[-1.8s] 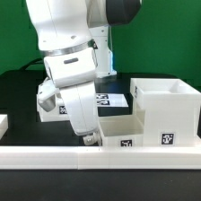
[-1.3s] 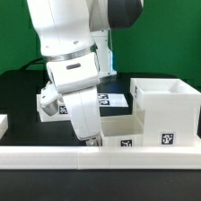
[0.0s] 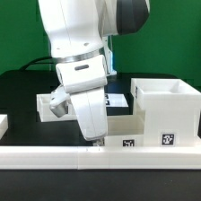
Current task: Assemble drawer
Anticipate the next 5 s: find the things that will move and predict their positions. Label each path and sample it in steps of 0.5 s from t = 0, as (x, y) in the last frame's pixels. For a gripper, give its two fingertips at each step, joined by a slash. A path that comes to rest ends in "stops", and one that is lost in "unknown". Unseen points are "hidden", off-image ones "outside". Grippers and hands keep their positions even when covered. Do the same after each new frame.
white drawer with round knob: (122, 132) (124, 132) (127, 132) (141, 132) (150, 132) (151, 132) stops
gripper: (98, 147)/(94, 132) (101, 148)/(99, 133) (101, 149)/(98, 133) (115, 148)/(109, 134) (126, 148)/(120, 133) (129, 147)/(122, 132) (98, 141)/(96, 128) (73, 112)/(77, 104) (70, 109)/(76, 101) (63, 105)/(85, 99) (62, 104)/(89, 99)

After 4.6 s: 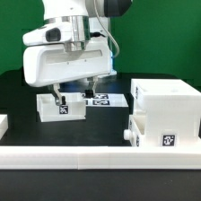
white drawer with round knob: (61, 107) (61, 107) (61, 107) (61, 107) (61, 107) (61, 107) (61, 107) (61, 107) (63, 107) (68, 106) (74, 105)
gripper: (63, 105)/(87, 99) (64, 105)/(91, 99) (73, 96)/(99, 89) (73, 96)/(99, 89) (60, 98)/(86, 94) (60, 98)/(86, 94) (67, 103)/(91, 99) (69, 108)/(93, 104) (78, 107)/(85, 106) (82, 105)/(84, 105) (87, 103)/(89, 102)

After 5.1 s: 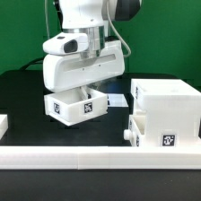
white drawer with round knob: (76, 105) (82, 105) (88, 105) (93, 106) (97, 109) (97, 110) (102, 112) (106, 112) (112, 113) (115, 114) (118, 115)
gripper: (88, 102)/(89, 102) (92, 99)/(94, 99) (90, 100)/(90, 100) (88, 101)/(88, 100) (89, 104)/(90, 103) (90, 105)/(90, 104) (95, 107)/(95, 106) (97, 108)/(97, 107) (100, 109)/(100, 108) (103, 110)/(103, 110) (103, 111)/(103, 110)

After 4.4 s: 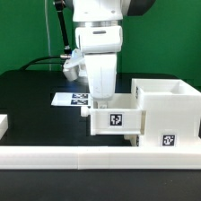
white drawer with round knob: (114, 114) (117, 115) (120, 115) (123, 115) (123, 115) (123, 115) (123, 115) (123, 115) (123, 115) (146, 115) (152, 115)
gripper: (102, 110)/(102, 109) (103, 111)/(103, 110) (107, 111)/(107, 110) (111, 111)/(110, 110) (111, 112)/(110, 108) (111, 104)/(108, 94) (85, 83)/(85, 75) (74, 111)/(75, 100) (86, 123)/(87, 111) (112, 125)/(108, 112) (127, 125)/(122, 112)

